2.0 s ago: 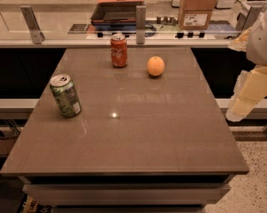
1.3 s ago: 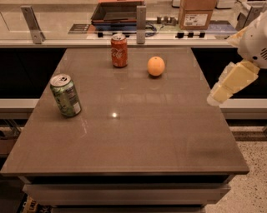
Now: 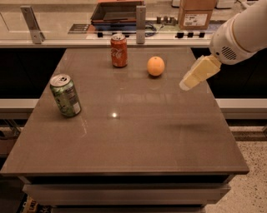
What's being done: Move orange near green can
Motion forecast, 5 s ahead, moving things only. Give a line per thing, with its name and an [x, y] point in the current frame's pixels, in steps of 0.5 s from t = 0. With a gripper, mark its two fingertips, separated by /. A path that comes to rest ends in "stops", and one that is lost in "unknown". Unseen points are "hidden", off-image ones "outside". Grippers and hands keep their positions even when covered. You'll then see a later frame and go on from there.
robot gripper: [183, 87]/[214, 42] [175, 86]/[206, 45] [165, 83]/[194, 46] [157, 81]/[184, 47] [152, 81]/[177, 49] [147, 82]/[171, 51] [145, 82]/[167, 53] [144, 81]/[163, 55] [145, 78]/[160, 58] [146, 75]/[156, 60] [146, 73]/[154, 62]

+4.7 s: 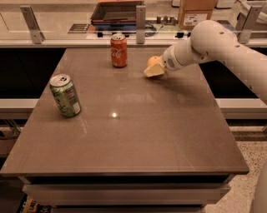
orange: [156, 66] [154, 66] [151, 65] [147, 65] [144, 64] [137, 67] [131, 73] [126, 78] [121, 83] [116, 87] [111, 87]
robot gripper: [146, 74]/[155, 61] [145, 73]/[153, 61] [142, 72]/[150, 61] [139, 73]/[147, 61] [135, 73]/[143, 60] [129, 76]/[137, 63] [122, 83]/[131, 68] [117, 88]/[126, 73] [112, 94]/[121, 78] [107, 97]/[117, 82] [102, 97]/[112, 82]

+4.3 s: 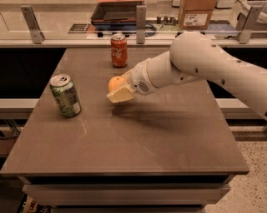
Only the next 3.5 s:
orange: [118, 87] [113, 87] [108, 88] [104, 89] [101, 92] [99, 93] stops
robot gripper: [109, 97]/[118, 82] [104, 97]/[113, 82] [99, 98]/[109, 82] [94, 99]/[104, 84] [91, 102]/[102, 86] [89, 103]/[100, 88] [89, 103]/[99, 88] [87, 105]/[99, 87]

